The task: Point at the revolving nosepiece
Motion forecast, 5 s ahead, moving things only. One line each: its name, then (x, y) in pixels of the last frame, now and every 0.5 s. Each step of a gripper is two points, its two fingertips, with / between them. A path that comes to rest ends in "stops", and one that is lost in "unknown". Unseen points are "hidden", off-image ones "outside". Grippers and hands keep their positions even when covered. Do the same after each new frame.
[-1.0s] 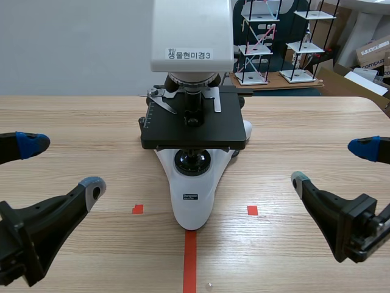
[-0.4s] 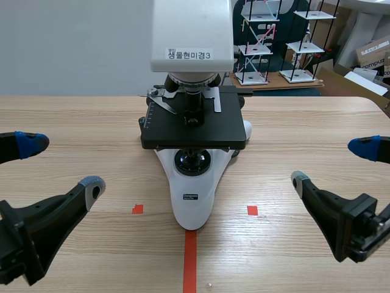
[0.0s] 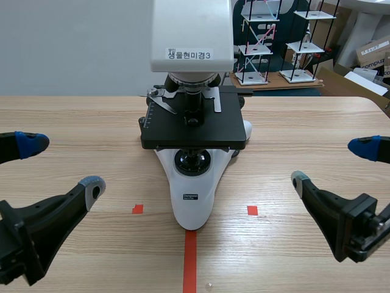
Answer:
right gripper: (350, 146)/(295, 176) (350, 146)/(295, 176) (334, 150)/(330, 151) (320, 106)/(316, 108) (306, 62)/(302, 65) (287, 54)/(283, 57) (278, 51)/(275, 53) (278, 45)/(274, 48) (277, 42)/(274, 45) stops

